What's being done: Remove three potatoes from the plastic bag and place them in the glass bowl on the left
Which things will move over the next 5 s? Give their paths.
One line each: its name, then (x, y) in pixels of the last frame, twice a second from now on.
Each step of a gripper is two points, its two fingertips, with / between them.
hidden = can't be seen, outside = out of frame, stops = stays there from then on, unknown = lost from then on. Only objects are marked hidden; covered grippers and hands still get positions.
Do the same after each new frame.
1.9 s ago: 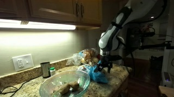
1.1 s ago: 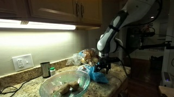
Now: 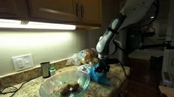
oval brown potato: (102, 74) (101, 72) (100, 71) (100, 69) (97, 67) (94, 64) (91, 65) (86, 69) (81, 73) (77, 77) (79, 81)
gripper: (105, 76)/(100, 78) (104, 76)/(99, 78) (103, 73)/(98, 75) (101, 69)/(96, 70) (100, 65)/(95, 67) (96, 64)/(91, 65) (91, 64)/(86, 66) (87, 69)/(82, 71) (81, 73)/(76, 76) (77, 76)/(72, 80) (76, 75)/(69, 81)

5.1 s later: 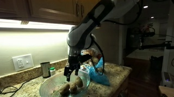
gripper: (76, 75)/(69, 81) (77, 73)/(70, 78) (82, 66)/(77, 71) (90, 62)/(85, 67) (97, 60)/(92, 65) (102, 60)/(97, 64) (105, 60)/(100, 64) (108, 63)/(103, 67) (108, 67)/(103, 71) (106, 68)/(101, 73) (104, 71)/(99, 76)

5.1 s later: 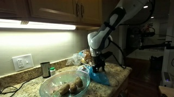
gripper: (103, 71)/(98, 76) (102, 74)/(96, 79) (103, 74)/(97, 79) (104, 74)/(98, 79) (106, 74)/(100, 79) (104, 76)/(99, 80) (104, 77)/(100, 80) (106, 78)/(102, 81) (105, 78)/(102, 81) (105, 77)/(102, 80) (105, 74)/(102, 77)

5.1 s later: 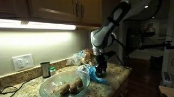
elongated brown potato: (101, 74) (99, 73) (96, 72) (93, 70) (89, 68) (84, 68) (79, 71) (75, 74) (71, 77) (69, 79) (69, 81)
gripper: (105, 74)/(102, 77) (103, 70)/(101, 73) (99, 69)/(97, 72) (96, 70)/(93, 74) (92, 67)/(89, 70) (87, 66)/(84, 70) (82, 70)/(80, 73) (78, 74)/(76, 78) (74, 76)/(71, 80) (73, 77)/(70, 82) (75, 76)/(70, 82)

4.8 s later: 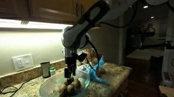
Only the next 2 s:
gripper: (74, 76)/(69, 82) (75, 74)/(71, 80) (80, 66)/(76, 72) (87, 62)/(84, 66) (89, 61)/(86, 66)

